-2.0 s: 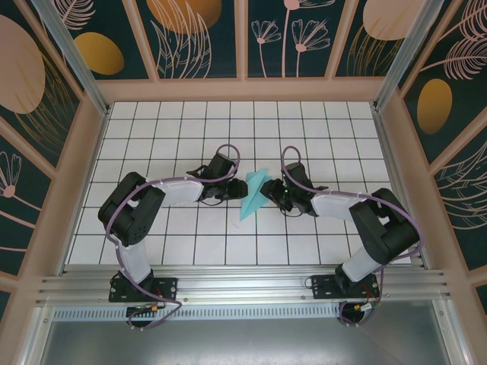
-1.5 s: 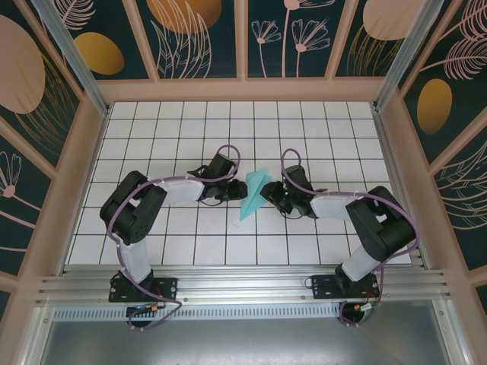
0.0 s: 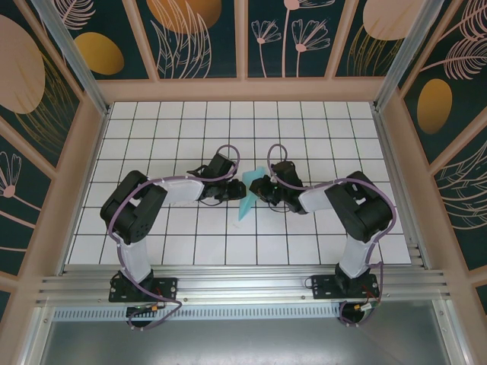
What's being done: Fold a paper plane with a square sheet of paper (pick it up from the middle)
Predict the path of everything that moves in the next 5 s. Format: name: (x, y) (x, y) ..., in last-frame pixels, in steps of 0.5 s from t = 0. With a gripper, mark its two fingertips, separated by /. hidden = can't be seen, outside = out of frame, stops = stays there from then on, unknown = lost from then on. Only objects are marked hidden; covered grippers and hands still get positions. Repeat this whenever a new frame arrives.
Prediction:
light blue folded paper: (252, 190) (263, 191) (268, 195) (260, 197) (247, 194) (247, 193) (247, 193) (248, 193) stops
robot's left gripper: (238, 194)/(244, 193) (226, 186)/(234, 184) (198, 179)/(208, 176) (177, 181)/(188, 175) (180, 184)/(192, 178) (187, 187)/(208, 179) (203, 193)/(225, 186) (209, 194)/(229, 187) (219, 195)/(237, 189) (230, 193)/(244, 186) (237, 191)/(249, 185)
robot's right gripper: (250, 187)/(252, 189) (255, 181)/(256, 181) (281, 181)/(282, 180) (249, 194)/(253, 192) (232, 185)/(250, 183) (267, 185)/(274, 186) (253, 195)/(256, 196) (251, 199)/(255, 201) (255, 203)/(259, 204) stops

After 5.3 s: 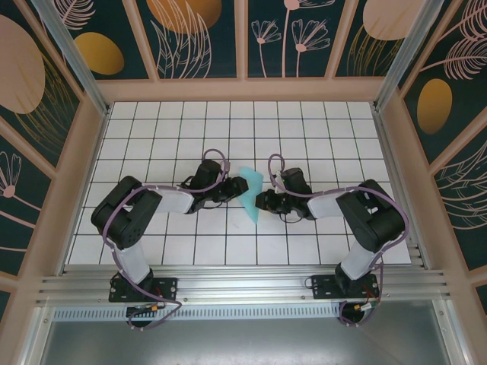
light blue folded paper: (250, 192) (249, 192) (248, 193) (248, 193) (248, 193) (246, 197) (245, 199) stops
robot's left gripper: (241, 191)/(248, 187) (240, 192)/(240, 191) (239, 191)/(239, 190) (239, 190)/(240, 189) (239, 191)/(240, 190) (236, 193)/(241, 189) (218, 178)/(230, 171) (214, 187)/(226, 179) (217, 190)/(228, 183) (225, 192)/(234, 185) (233, 196)/(242, 190)
robot's right gripper: (255, 203)/(259, 204) (255, 195)/(262, 196) (245, 211)/(255, 206) (240, 211)/(249, 205) (245, 208)/(249, 205) (251, 207)/(252, 207) (249, 209)/(249, 209) (246, 211)/(247, 211) stops

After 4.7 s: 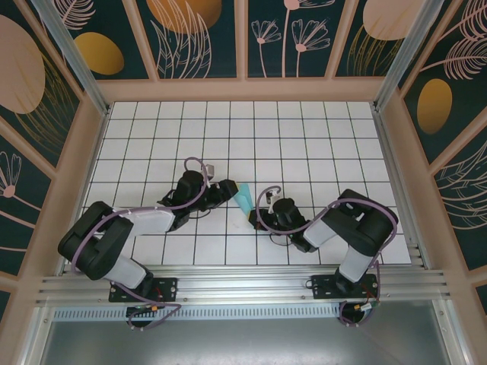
robot's left gripper: (229, 194)/(238, 188) (240, 200)/(248, 195) (244, 200)/(253, 194) (245, 198)/(253, 192) (243, 196)/(252, 191) (246, 200)/(254, 195) (247, 201)/(256, 196) stops

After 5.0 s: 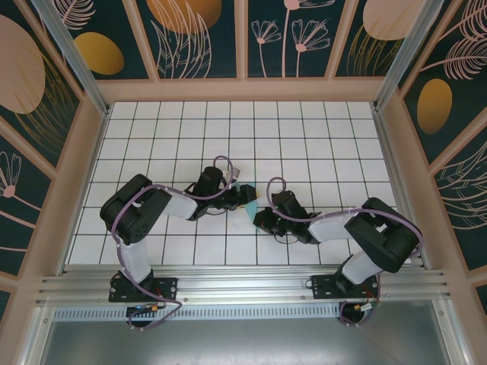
robot's right gripper: (254, 221)/(255, 221) (257, 223)/(258, 224) (258, 224)/(260, 225) (260, 225)/(260, 225) (260, 224)/(264, 226) (259, 222)/(266, 224) (260, 222)/(267, 223) (262, 223)/(266, 223) (264, 224)/(266, 224) (263, 217)/(268, 218) (253, 223)/(254, 223)

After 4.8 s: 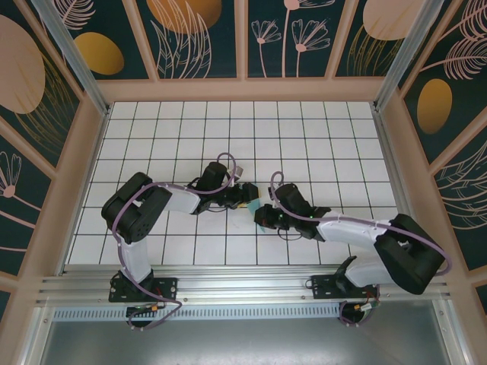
robot's right gripper: (255, 217)/(255, 217) (256, 224)/(257, 225) (260, 224)/(261, 224) (258, 220)/(264, 222) (262, 221)/(270, 222) (263, 222)/(270, 222) (261, 222)/(269, 222) (261, 221)/(267, 221) stops

